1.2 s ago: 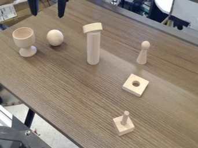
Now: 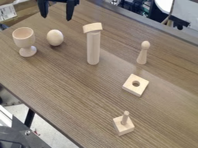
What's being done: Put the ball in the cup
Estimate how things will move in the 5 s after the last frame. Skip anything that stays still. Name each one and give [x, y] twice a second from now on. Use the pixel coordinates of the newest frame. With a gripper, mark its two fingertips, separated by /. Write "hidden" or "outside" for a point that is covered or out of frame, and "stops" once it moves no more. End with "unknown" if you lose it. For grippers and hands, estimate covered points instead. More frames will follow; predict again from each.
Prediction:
wooden ball: [55, 38] [55, 38] [55, 38] [55, 38] [54, 38] [52, 38] [49, 33] [45, 19] [30, 11] [20, 14] [22, 22]
black robot gripper: [44, 17]/[69, 20] [43, 22]/[67, 25] [43, 27]/[66, 29] [42, 31]/[64, 33] [41, 36]/[62, 37] [41, 39]/[60, 39] [38, 34]/[57, 33] [35, 21]/[55, 19] [19, 14]/[40, 12] [7, 17]/[29, 14] [10, 24]/[31, 21]

